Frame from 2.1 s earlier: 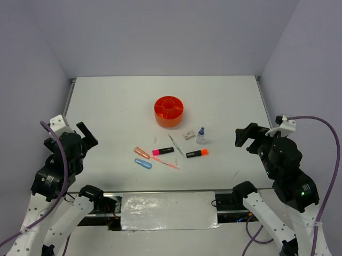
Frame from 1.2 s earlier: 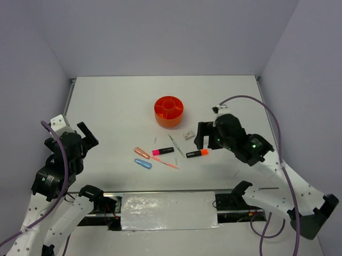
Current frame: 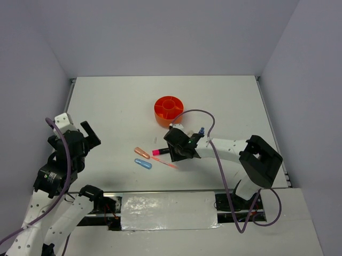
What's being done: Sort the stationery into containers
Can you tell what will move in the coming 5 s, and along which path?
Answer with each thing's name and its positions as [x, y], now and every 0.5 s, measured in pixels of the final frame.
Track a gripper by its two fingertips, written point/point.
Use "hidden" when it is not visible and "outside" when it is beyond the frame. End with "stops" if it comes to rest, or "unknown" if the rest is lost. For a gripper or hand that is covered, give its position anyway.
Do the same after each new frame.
robot's left gripper: [72, 141]/[93, 132] [73, 141]/[93, 132] [73, 140]/[93, 131] [109, 134]/[126, 133] [137, 142]/[144, 145] [150, 150]/[155, 152] [156, 153]/[160, 154] [157, 153]/[160, 154] [158, 153]/[159, 153] [158, 152]/[159, 152] [155, 148]/[156, 148]
robot's right gripper: [173, 159]/[179, 157] [175, 161]/[179, 160] [177, 160]/[178, 160] [170, 154]/[171, 154] [170, 162]/[171, 161] [161, 158]/[162, 157] [159, 158]/[159, 157] [159, 157]/[159, 156] [159, 156]/[160, 155] [156, 156]/[161, 148] [160, 160]/[170, 143]

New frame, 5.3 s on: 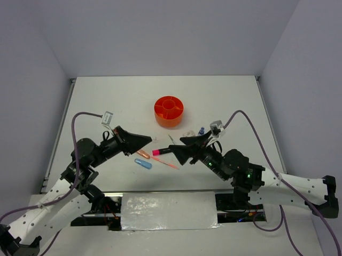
clear pen cap: [154, 140] [152, 135] [152, 134] [152, 133] [151, 134] [151, 134] hidden hidden hidden hidden hidden
robot's left gripper: [151, 138]/[151, 138] [148, 132]/[148, 132] [147, 131]/[147, 132] [147, 132]/[147, 132] [147, 132]/[147, 133] [147, 133]/[146, 133] [142, 125]/[146, 125] [148, 140]/[164, 136] [170, 134]/[185, 131] [170, 134]/[183, 131] [170, 137]/[181, 134]
robot's right gripper: [169, 145]/[180, 138] [159, 133]/[164, 132] [152, 137]/[155, 136] [150, 134]/[152, 133] [150, 133]/[152, 132] [150, 132]/[150, 132] [176, 129]/[176, 129] [215, 129]/[215, 129] [227, 137]/[227, 137] [229, 138]/[229, 138] [226, 139]/[226, 139]

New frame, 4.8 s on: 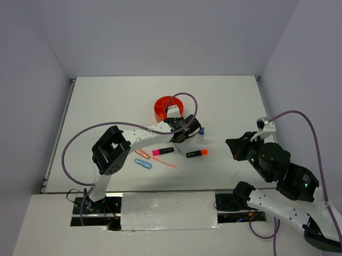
thin green pen: [176, 146] [176, 146] [176, 146] [177, 146] [178, 146] [177, 147] [169, 153] [163, 164] stops
robot's left gripper: [169, 137]/[180, 134] [170, 140]/[179, 138] [172, 142]/[179, 140] [174, 143]/[177, 142] [175, 143]/[177, 142] [180, 139]/[181, 138] [168, 153]/[169, 154] [164, 162]/[165, 164] stops
robot's right gripper: [228, 139]/[228, 139] [223, 139]/[223, 139] [221, 140]/[221, 140] [219, 140]/[219, 140] [219, 139]/[219, 139] [222, 135]/[222, 135] [202, 133]/[202, 133] [178, 140]/[178, 140] [178, 145]/[178, 145] [179, 148]/[179, 148] [179, 152]/[179, 152]

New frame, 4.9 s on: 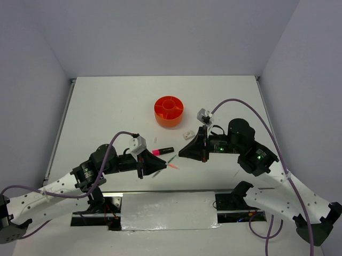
clear pen cap: hidden hidden hidden hidden hidden hidden hidden [178, 154] [180, 149] [181, 145] [181, 144]
thin green pen: [165, 166] [165, 165] [166, 166] [166, 166] [166, 166] [166, 166] [167, 166] [169, 164] [173, 160] [174, 157] [174, 156]
robot's left gripper: [166, 163]/[166, 165] [167, 163]/[167, 165] [167, 164]/[167, 165] [167, 164]/[168, 166] [167, 163]/[168, 165] [167, 163]/[168, 165] [168, 163]/[169, 165] [170, 162]/[171, 164] [173, 158]/[174, 159] [175, 155]/[175, 156] [178, 149]/[180, 156]
robot's right gripper: [179, 152]/[179, 152] [179, 152]/[179, 152] [180, 148]/[180, 148] [180, 148]/[180, 148] [180, 150]/[180, 150] [177, 152]/[177, 152] [175, 154]/[175, 154] [174, 157]/[175, 153] [173, 155]/[174, 149] [173, 151]/[174, 149] [174, 149]/[174, 148]

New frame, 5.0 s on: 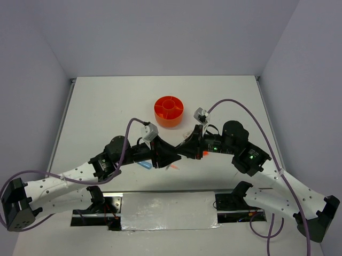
clear pen cap: [181, 144] [182, 144] [179, 142] [179, 145] [179, 146] [175, 147] [170, 143] [169, 130] [169, 115] [167, 95] [167, 83]
thin green pen: [174, 156] [175, 156] [174, 155] [174, 156] [174, 157] [170, 158] [167, 155] [167, 143] [168, 127] [168, 106] [168, 94]
robot's left gripper: [178, 150]/[181, 156] [180, 155]/[181, 157] [178, 153]/[179, 155] [179, 154]/[180, 156] [180, 154]/[180, 156] [176, 153]/[176, 155] [173, 149]/[173, 151] [171, 149]/[172, 151] [156, 129]/[167, 139] [123, 140]/[141, 142] [124, 144]/[141, 147]
robot's right gripper: [174, 149]/[174, 148] [174, 150]/[175, 148] [174, 155]/[177, 142] [174, 145]/[176, 139] [174, 141]/[174, 141] [168, 142]/[168, 141] [163, 144]/[165, 140] [165, 144]/[165, 144] [166, 128]/[166, 127] [167, 93]/[167, 93] [166, 86]/[166, 85]

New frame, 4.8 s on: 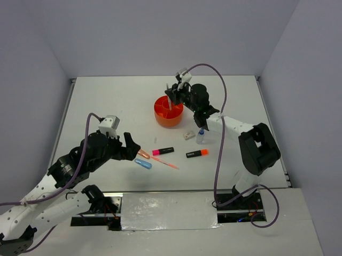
clear pen cap: [167, 87] [167, 79] [163, 91] [160, 98] stops
thin green pen: [169, 97] [168, 90] [166, 98] [164, 103] stops
robot's left gripper: [122, 143]/[139, 146] [124, 144]/[141, 148] [124, 145]/[141, 149] [121, 146]/[140, 148] [135, 135]/[153, 136] [147, 135]/[162, 137] [149, 139]/[159, 140] [155, 139]/[155, 139] [150, 137]/[150, 137] [125, 124]/[125, 124] [113, 138]/[113, 138]
robot's right gripper: [166, 90]/[167, 90] [166, 83]/[166, 82] [166, 90]/[169, 88] [167, 92]/[180, 83] [174, 140]/[188, 131] [188, 148]/[202, 139] [188, 152]/[202, 143] [189, 153]/[201, 144] [180, 159]/[193, 148] [167, 162]/[174, 153] [161, 161]/[166, 154]

